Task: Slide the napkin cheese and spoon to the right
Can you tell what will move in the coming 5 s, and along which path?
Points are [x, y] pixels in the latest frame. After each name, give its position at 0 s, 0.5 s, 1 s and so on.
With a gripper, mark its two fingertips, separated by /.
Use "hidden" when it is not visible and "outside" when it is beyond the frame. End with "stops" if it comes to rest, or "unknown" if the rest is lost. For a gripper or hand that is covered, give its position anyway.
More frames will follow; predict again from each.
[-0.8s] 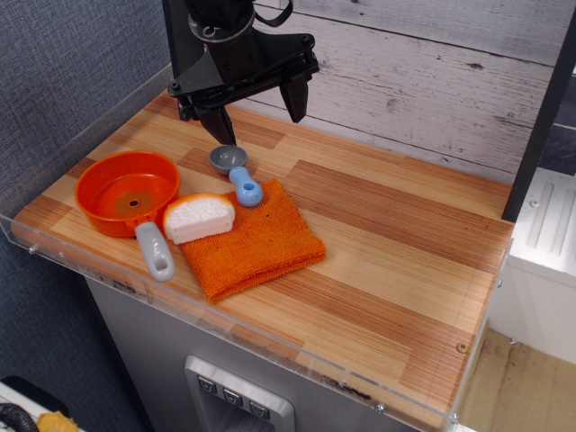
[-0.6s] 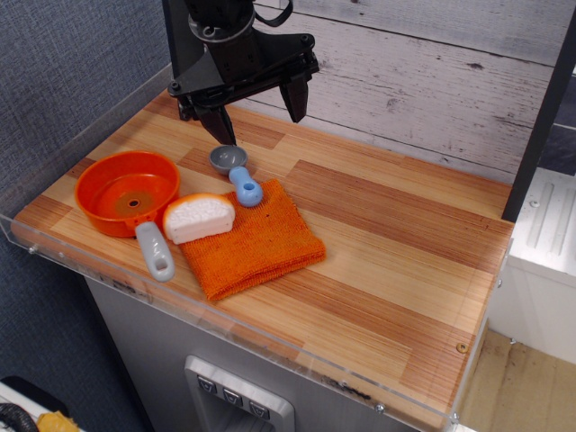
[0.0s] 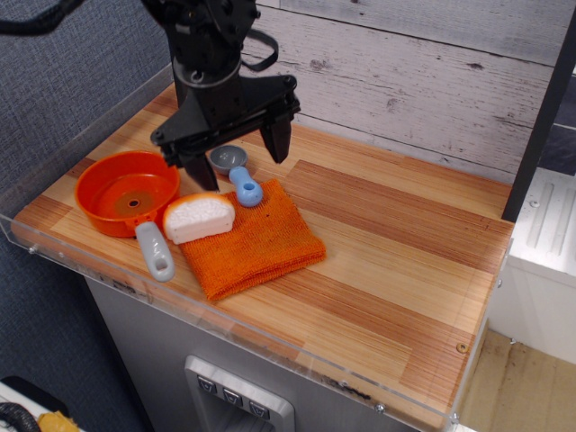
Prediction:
orange napkin: [248, 239] [248, 239] [248, 234] [258, 221] [328, 221] [387, 242] [401, 247] [373, 270] [356, 283] stops
white cheese with orange rind: [199, 218] [199, 218] [200, 213] [211, 199] [282, 193] [340, 206] [355, 210] [328, 229] [311, 240] stops
gray spoon with blue handle: [237, 175] hidden hidden [239, 165] [299, 168] [360, 179] [375, 182] [377, 199] [378, 210] stops
black robot gripper: [212, 191]/[280, 162] [198, 252]/[267, 228] [201, 264]/[266, 246] [216, 253]/[277, 238] [280, 248]/[344, 241] [332, 264]/[402, 262] [345, 268]/[415, 270] [297, 252]/[372, 249] [261, 230]/[338, 224] [243, 201]/[322, 195] [233, 185]/[313, 179]

